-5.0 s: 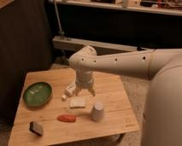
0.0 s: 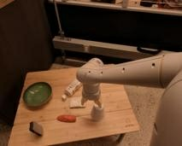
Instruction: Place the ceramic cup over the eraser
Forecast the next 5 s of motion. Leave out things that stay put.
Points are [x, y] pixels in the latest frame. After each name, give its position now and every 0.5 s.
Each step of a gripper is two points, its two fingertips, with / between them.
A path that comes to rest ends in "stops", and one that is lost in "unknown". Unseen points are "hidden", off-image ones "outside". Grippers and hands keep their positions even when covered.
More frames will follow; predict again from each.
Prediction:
robot's right gripper: [82, 102]/[100, 104] [82, 103]/[100, 105] [82, 104]/[100, 106] [83, 104]/[100, 107] [89, 99]/[107, 102] [89, 103]/[107, 106] [90, 102]/[108, 105] [90, 105]/[108, 107] [90, 106]/[108, 108] stops

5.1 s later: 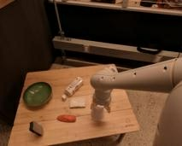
white ceramic cup: [98, 113] [96, 111] [94, 109] [92, 107] [90, 105] [88, 103] [86, 102] [84, 100] [82, 98] [80, 96] [79, 94]
robot's right gripper: [91, 106]/[108, 109] [90, 107]/[107, 109] [89, 107]/[106, 109] [91, 105]/[107, 108] [91, 105]/[108, 108] [94, 105]/[105, 107] [98, 104]/[99, 104] [95, 98]/[96, 98] [92, 91]/[93, 91] [86, 89]/[88, 89] [81, 88]/[82, 87]

